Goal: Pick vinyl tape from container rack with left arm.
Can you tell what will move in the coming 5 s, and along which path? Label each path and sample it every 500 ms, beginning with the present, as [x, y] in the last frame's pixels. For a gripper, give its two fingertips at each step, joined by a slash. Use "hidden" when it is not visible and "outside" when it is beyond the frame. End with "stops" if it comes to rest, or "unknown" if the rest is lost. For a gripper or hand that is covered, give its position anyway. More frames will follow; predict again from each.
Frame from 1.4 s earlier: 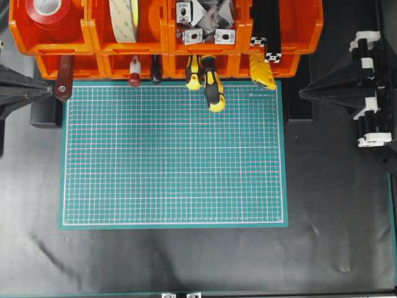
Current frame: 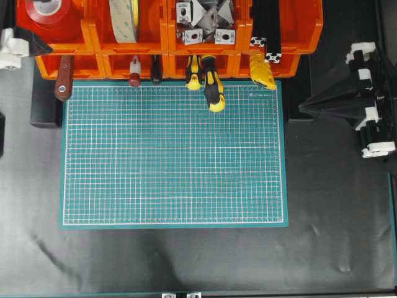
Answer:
red vinyl tape roll: [47, 7] [47, 7] [47, 7] [46, 6] [56, 24] [102, 118] [145, 161] [152, 162] [156, 171] [157, 181] [157, 181]
robot's left gripper: outside/[55, 55] [56, 6]/[58, 56] [57, 9]/[59, 54] [55, 18]/[54, 33] [50, 17]/[48, 36] [99, 131]/[94, 150] [140, 171]/[136, 184] [151, 171]/[147, 184] [165, 153]/[153, 199] [141, 151]/[129, 200] [42, 112]/[22, 171]
robot's right gripper: [308, 112]/[306, 104] [308, 117]/[307, 109] [309, 117]/[308, 110] [310, 117]/[309, 109] [310, 117]/[309, 109] [311, 117]/[310, 109] [314, 116]/[312, 108] [314, 116]/[312, 108] [314, 116]/[312, 108] [319, 114]/[317, 106] [325, 112]/[323, 104]

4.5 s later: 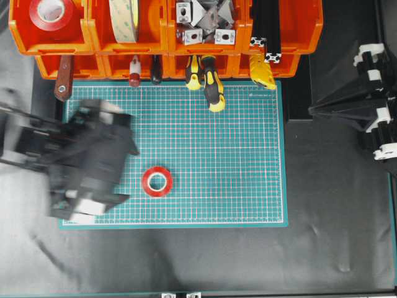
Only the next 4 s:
robot's left gripper: [137, 150]/[126, 200] [37, 110]/[16, 169] outside outside [8, 80]/outside [8, 84]/outside outside outside outside
robot's right gripper: [319, 114]/[318, 106] [325, 112]/[324, 104] [329, 110]/[328, 102] [331, 110]/[330, 102] [337, 108]/[335, 100] [338, 110]/[336, 102] [339, 117]/[337, 108] [347, 113]/[345, 104] [347, 113]/[345, 105]

